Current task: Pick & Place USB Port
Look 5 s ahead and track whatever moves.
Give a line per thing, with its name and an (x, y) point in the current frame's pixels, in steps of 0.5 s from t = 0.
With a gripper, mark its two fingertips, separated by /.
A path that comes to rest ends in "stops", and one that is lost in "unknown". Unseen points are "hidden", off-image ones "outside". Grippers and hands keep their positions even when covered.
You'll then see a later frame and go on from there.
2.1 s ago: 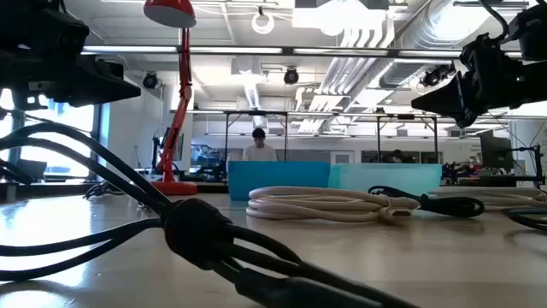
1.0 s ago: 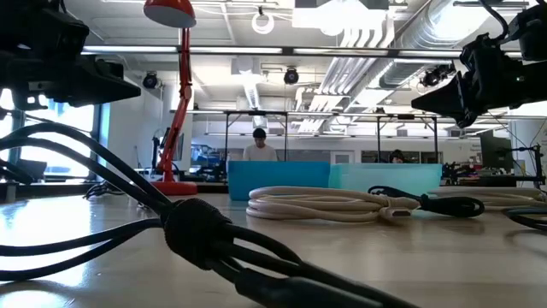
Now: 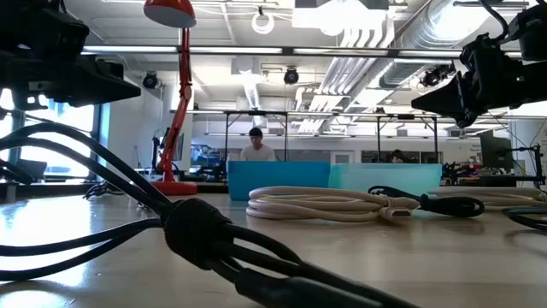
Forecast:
robot's left gripper: (137, 98)/(137, 98) (142, 96)/(142, 96) (141, 95)/(141, 95) (141, 96)/(141, 96) (140, 103)/(140, 103) (141, 104)/(141, 104) (141, 104)/(141, 104) (141, 104)/(141, 104) (141, 104)/(141, 104) (140, 102)/(140, 102) (146, 72)/(140, 71)
robot's right gripper: (412, 106)/(412, 106) (412, 106)/(412, 106) (413, 107)/(413, 107) (415, 57)/(414, 63) (416, 69)/(416, 74) (460, 111)/(462, 121) (482, 157)/(483, 164) (501, 193)/(498, 198) (507, 213)/(504, 216) (497, 214)/(497, 215) (492, 213)/(492, 213)

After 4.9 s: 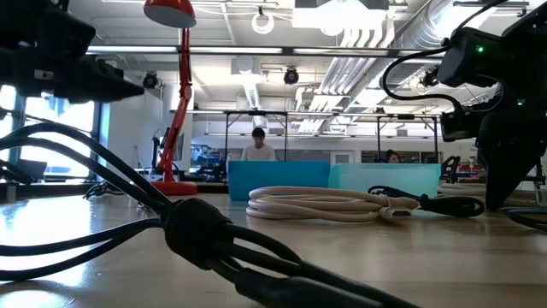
white coiled cable: (495, 196) (485, 175) (383, 33) (356, 19) (341, 10) (342, 9) (340, 10) (340, 9) (339, 17) (337, 26) (311, 57)
robot's left gripper: (143, 85)/(139, 84) (144, 51)/(131, 47) (143, 5)/outside outside outside outside outside outside outside outside (301, 26)/(301, 26)
robot's right gripper: (493, 213)/(493, 214) (474, 178)/(473, 179) (382, 5)/(379, 9) outside outside outside outside outside outside outside (367, 8)/(358, 23)

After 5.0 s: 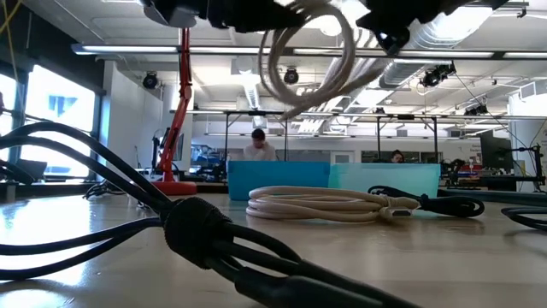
white coiled cable: (311, 57) (266, 104) (270, 140) (273, 155) (274, 159) (277, 163) hidden hidden hidden hidden hidden
robot's left gripper: (301, 26)/(301, 26) (268, 80)/(268, 81) (277, 120)/(277, 121) (280, 132)/(279, 136) (284, 121)/(285, 132) (284, 120)/(285, 130) (275, 136)/(274, 146) (257, 106)/(247, 110) (117, 85)/(92, 71) (92, 55)/(56, 46) (51, 92)/(10, 90)
robot's right gripper: (367, 8)/(358, 23) (372, 22)/(368, 32) (368, 32)/(365, 41) (371, 38)/(368, 47) (376, 35)/(371, 46) (378, 38)/(373, 49) (379, 39)/(374, 50) (384, 48)/(379, 58) (389, 55)/(383, 64) (394, 61)/(387, 69) (395, 62)/(389, 71)

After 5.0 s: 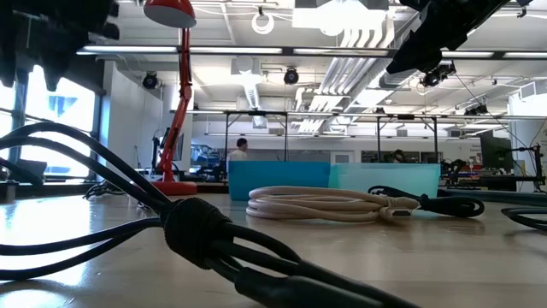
small black bundled cable: (109, 189) (109, 189) (109, 189) (109, 189) (109, 189) (109, 189) (109, 189) (108, 189) (105, 189) (117, 171) (164, 116)
robot's left gripper: (51, 92)/(10, 90) (88, 116)/(75, 121) (100, 139)/(98, 143) (115, 153)/(121, 157) (108, 155)/(121, 158) (95, 157)/(111, 160) (95, 172)/(111, 176) (91, 183)/(108, 188) (98, 195)/(108, 199) (103, 189)/(104, 189) (204, 80)/(204, 79)
robot's right gripper: (395, 62)/(389, 71) (394, 80)/(388, 87) (388, 73)/(382, 80) (389, 75)/(382, 81) (394, 79)/(386, 85) (402, 78)/(392, 85) (406, 79)/(396, 87) (408, 82)/(397, 90) (417, 92)/(405, 100) (427, 86)/(412, 96) (392, 17)/(377, 27)

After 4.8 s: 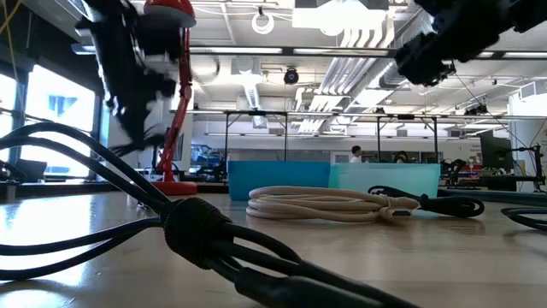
small black bundled cable: (137, 145) (204, 74) (271, 3) (293, 1) (311, 1) (318, 0) (320, 1) (328, 8) (340, 20) (352, 32) (355, 76)
robot's left gripper: (147, 146)/(148, 146) (239, 8)/(239, 8) outside outside outside outside outside outside outside (309, 54)/(308, 56) (287, 64)/(286, 68)
robot's right gripper: (415, 59)/(399, 70) outside outside (323, 2)/(318, 9) outside/(315, 3) outside/(315, 3) outside (318, 3)/(317, 4) (317, 17)/(317, 17) (366, 47)/(366, 47) (378, 91)/(378, 91)

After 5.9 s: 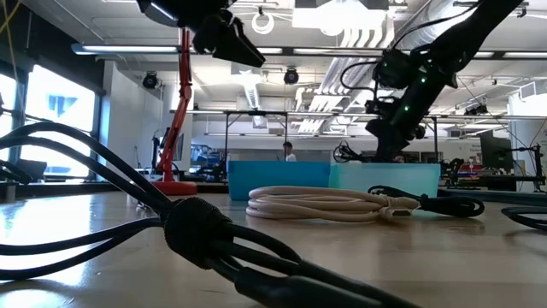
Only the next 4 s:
robot's left gripper: (264, 61)/(261, 64) (236, 56)/(233, 59) (205, 55)/(199, 55) (192, 26)/(184, 25) (193, 26)/(183, 26) (193, 26)/(183, 27) (193, 26)/(183, 27) (193, 26)/(183, 27) (190, 30)/(179, 30)
robot's right gripper: (376, 163)/(376, 163) (374, 167)/(376, 166) (360, 158)/(365, 158) (339, 105)/(341, 109) (338, 70)/(336, 74) (338, 67)/(335, 72) (338, 69)/(336, 74) (340, 65)/(336, 70) (340, 56)/(334, 62)

